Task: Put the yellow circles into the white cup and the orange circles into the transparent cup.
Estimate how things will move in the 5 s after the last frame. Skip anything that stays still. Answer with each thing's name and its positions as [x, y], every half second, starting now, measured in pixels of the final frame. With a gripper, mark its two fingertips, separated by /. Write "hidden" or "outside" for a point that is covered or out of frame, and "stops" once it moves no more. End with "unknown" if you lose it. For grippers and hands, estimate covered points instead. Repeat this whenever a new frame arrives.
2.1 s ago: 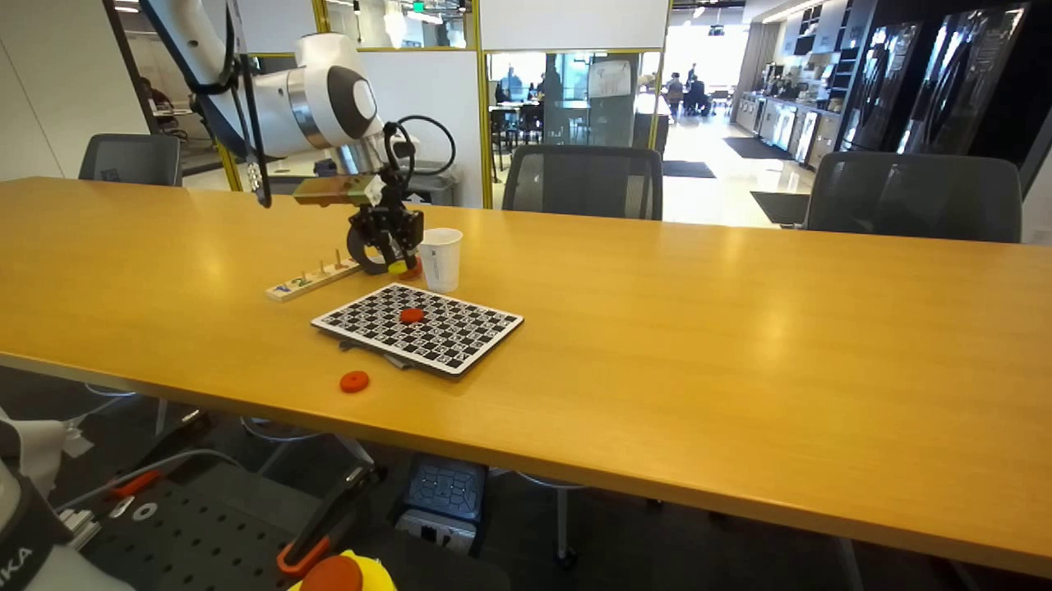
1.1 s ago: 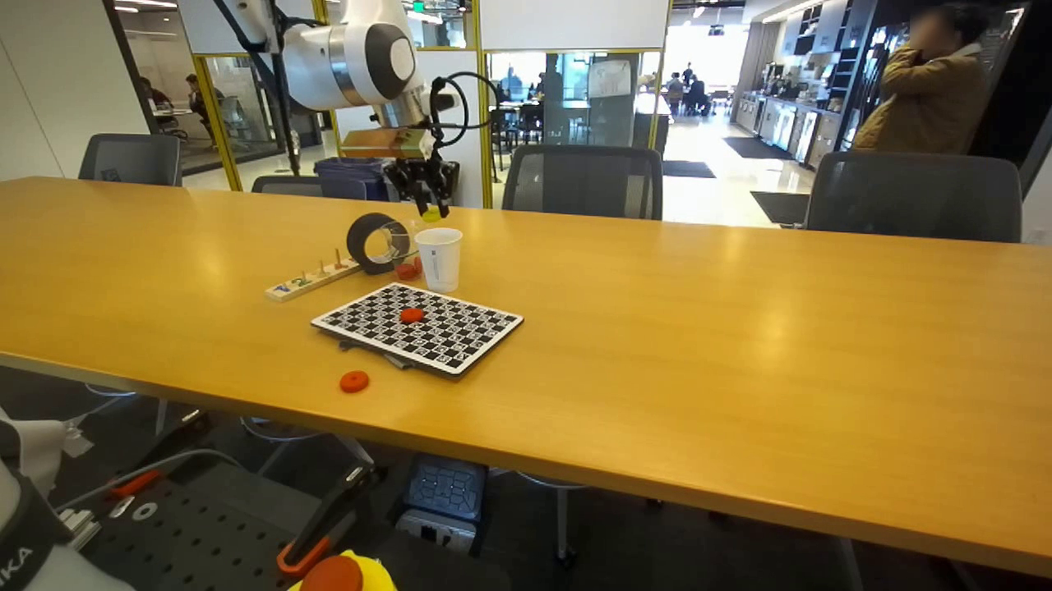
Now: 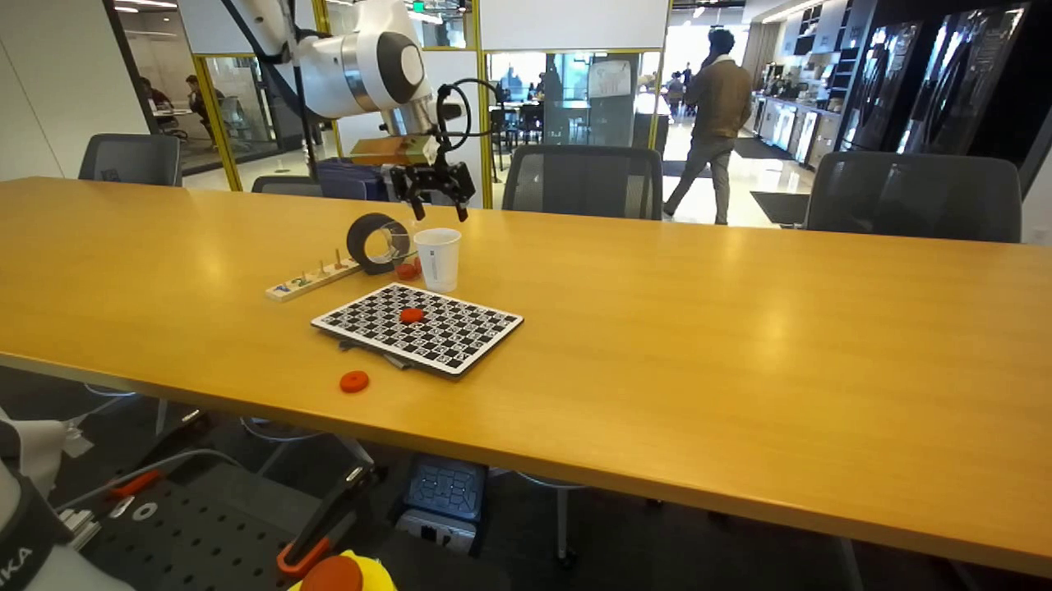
orange disc: [411, 315] [411, 315] [411, 315] [411, 315] [411, 315] [411, 315] [411, 315] [411, 314] [411, 299] [400, 260] [389, 218]
gripper: [463, 219]/[424, 219] [441, 245]/[404, 244] [414, 285]/[377, 279] [416, 308]/[379, 295] [430, 318]/[393, 304] [437, 319]/[401, 305] [437, 320]/[400, 306] [428, 321]/[406, 313] [425, 317]/[409, 312] [415, 261]/[397, 259] [398, 215]/[381, 214]

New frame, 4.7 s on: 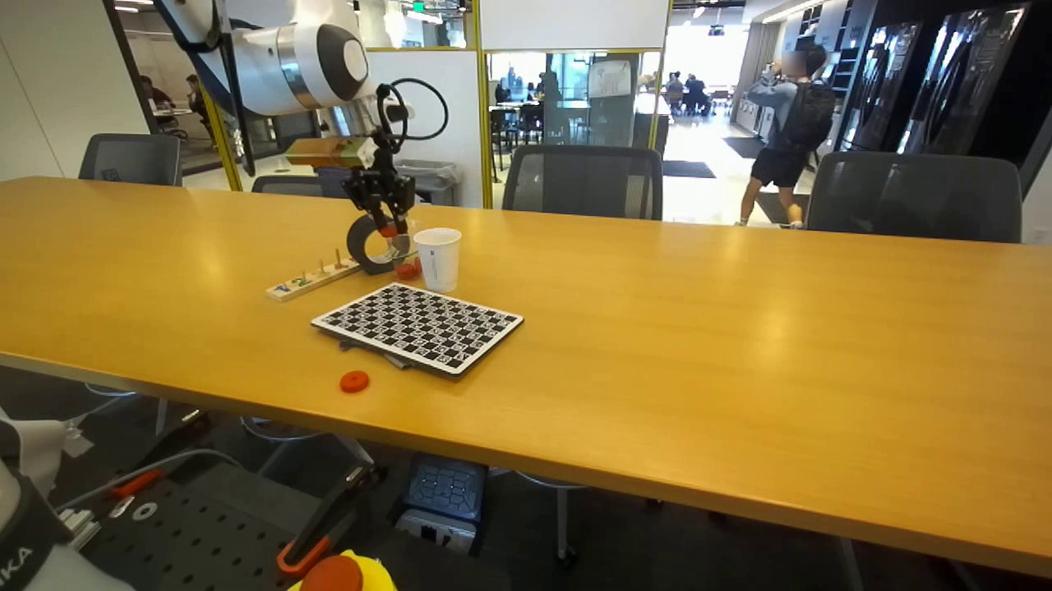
orange disc: [390, 230] [388, 208] [401, 210] [404, 253] [404, 264] [404, 264] [404, 264] [404, 264] [404, 264] [404, 264] hidden
gripper: [404, 232]/[386, 232] [400, 209]/[382, 208] [412, 212]/[395, 211] [423, 217]/[399, 215] [427, 216]/[388, 214] [410, 238]/[368, 235] [388, 283]/[346, 276] [374, 322]/[336, 310] [378, 350]/[343, 331] [368, 371]/[335, 346] [363, 385]/[333, 357]

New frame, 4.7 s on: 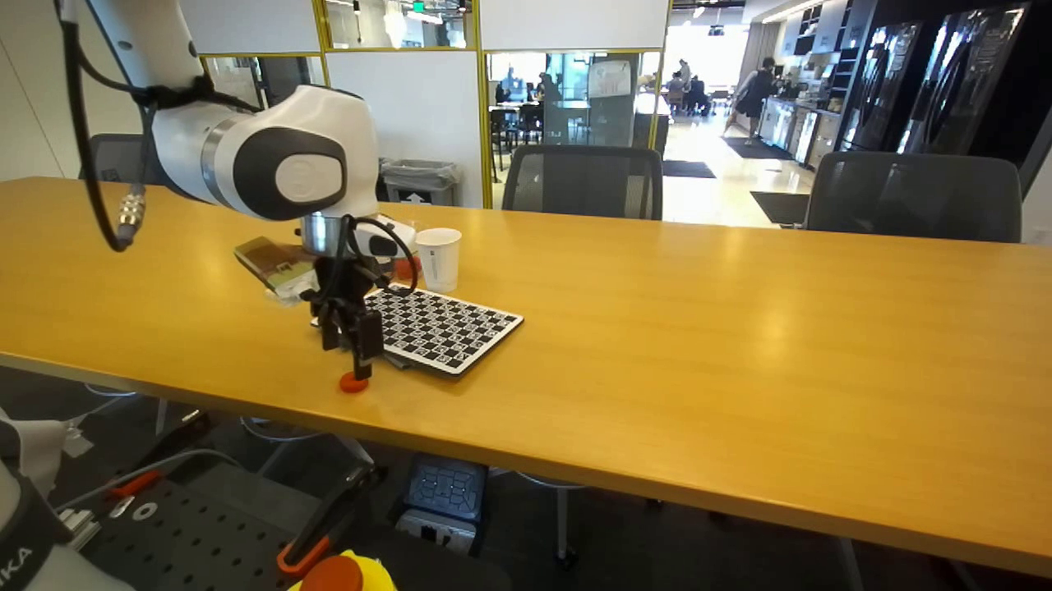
orange disc: [353, 381] [353, 381] [353, 381] [353, 382] [359, 379] [378, 329] [398, 262] [399, 235] [404, 217] [408, 217] [407, 242]
gripper: [363, 376]/[332, 350] [366, 389]/[337, 360] [373, 395]/[345, 365] [369, 395]/[349, 372] [365, 384]/[354, 370] [398, 350]/[383, 340] [407, 252]/[391, 246] [402, 221]/[385, 217] [419, 217]/[402, 215] stops

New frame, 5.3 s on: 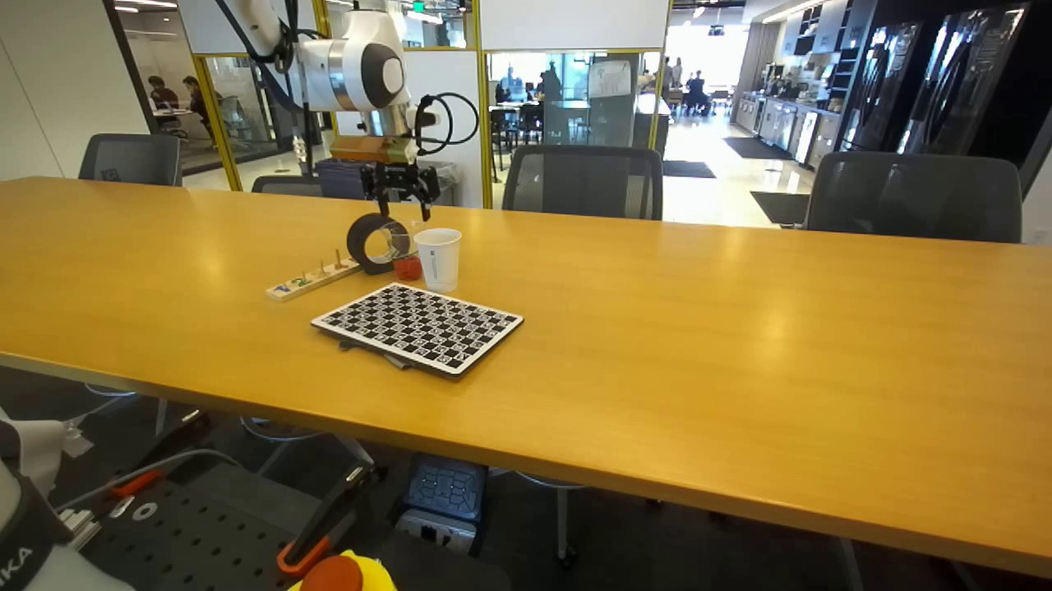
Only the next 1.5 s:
gripper: [426, 220]/[389, 217] [429, 196]/[384, 196] [429, 170]/[377, 173] [415, 169]/[354, 171]

